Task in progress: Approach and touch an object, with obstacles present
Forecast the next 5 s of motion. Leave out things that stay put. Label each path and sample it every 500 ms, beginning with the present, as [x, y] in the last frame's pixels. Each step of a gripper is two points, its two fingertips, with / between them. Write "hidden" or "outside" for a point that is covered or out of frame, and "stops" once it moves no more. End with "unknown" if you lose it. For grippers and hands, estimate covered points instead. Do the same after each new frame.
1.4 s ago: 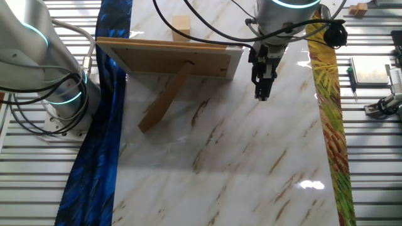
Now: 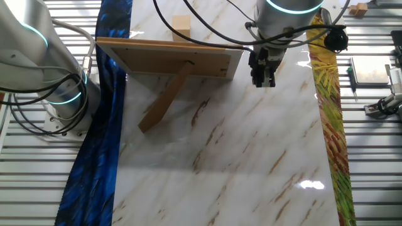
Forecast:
gripper: [256, 80]/[256, 84] [256, 82]/[256, 82] [256, 82]/[256, 82] [260, 78]/[260, 78] [283, 75]/[283, 75] [289, 76]/[289, 76] [278, 90]/[278, 90] [250, 100]/[250, 100] [252, 101]/[252, 101] [251, 101]/[251, 101] [230, 116]/[230, 116]

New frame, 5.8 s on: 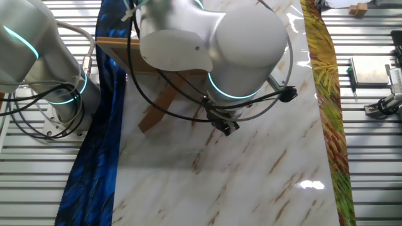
gripper: [216, 124]/[216, 124] [212, 126]/[212, 126] [192, 135]/[192, 135] [192, 139]/[192, 139] [191, 138]/[191, 138] [192, 138]/[192, 138] [191, 138]/[191, 138] [192, 138]/[192, 138] [207, 133]/[207, 133] [239, 133]/[239, 133] [240, 132]/[240, 132]

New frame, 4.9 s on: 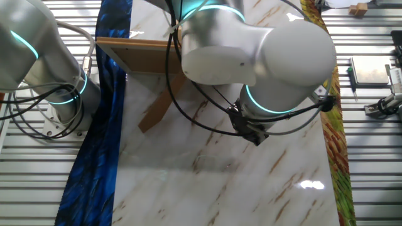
gripper: [240, 133]/[240, 133] [241, 133]/[241, 133] [270, 123]/[270, 123] [280, 107]/[280, 107] [280, 107]/[280, 107] [277, 90]/[277, 90] [279, 78]/[279, 78] [279, 78]/[279, 78] [273, 65]/[273, 65] [266, 48]/[266, 48] [265, 48]/[265, 48]

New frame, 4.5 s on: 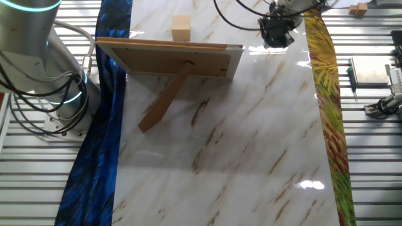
gripper: [266, 48]/[266, 48] [265, 48]/[265, 48] [249, 43]/[249, 43] [227, 35]/[227, 35] [228, 35]/[228, 35] [216, 34]/[216, 34] [200, 31]/[200, 31] [194, 30]/[194, 30] stops

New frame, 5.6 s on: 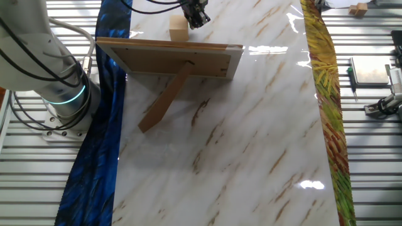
gripper: [193, 29]/[193, 29] [206, 29]/[206, 29] [232, 33]/[232, 33] [235, 34]/[235, 34] [240, 38]/[240, 38] [265, 52]/[265, 52] [267, 53]/[267, 53] [269, 59]/[269, 59] [266, 85]/[266, 85] [265, 89]/[265, 89] [262, 105]/[262, 105]

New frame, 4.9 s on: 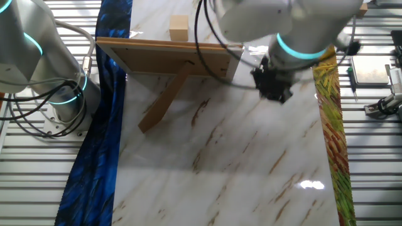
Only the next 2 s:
gripper: [262, 105]/[262, 105] [247, 130]/[247, 130] [248, 130]/[248, 130] [228, 141]/[228, 141] [220, 150]/[220, 150]

